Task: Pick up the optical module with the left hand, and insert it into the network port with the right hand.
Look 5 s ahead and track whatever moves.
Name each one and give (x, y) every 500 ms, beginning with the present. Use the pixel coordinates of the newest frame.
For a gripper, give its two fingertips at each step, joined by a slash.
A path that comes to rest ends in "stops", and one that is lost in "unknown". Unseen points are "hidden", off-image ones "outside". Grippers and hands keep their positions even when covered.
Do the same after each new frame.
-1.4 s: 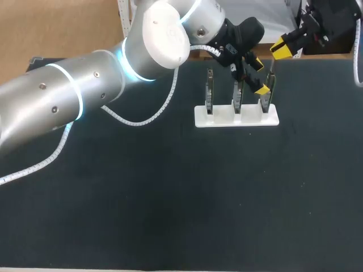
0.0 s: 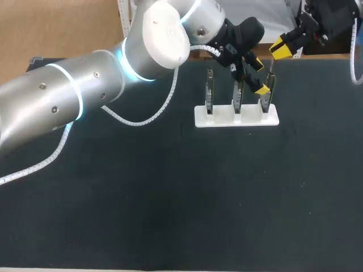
small metal optical module: (272, 64) (272, 63) (272, 64) (273, 64) (273, 65) (272, 66) (272, 69) (271, 70) stops
robot's right gripper: (273, 56)/(272, 54) (274, 55)/(272, 52) (274, 57)/(272, 54) (274, 55)/(272, 52) (274, 56)/(273, 54) (273, 58)/(271, 55) (273, 60)/(272, 58) (273, 62)/(272, 60) (273, 65)/(269, 58) (280, 62)/(271, 49) (273, 61)/(273, 60)

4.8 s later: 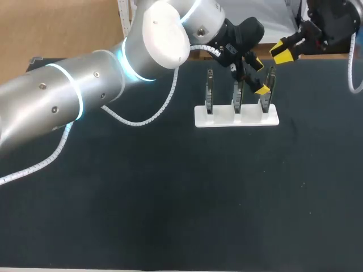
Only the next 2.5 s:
robot's right gripper: (275, 61)/(271, 55) (273, 61)/(273, 61) (272, 62)/(272, 62) (271, 66)/(271, 66) stops

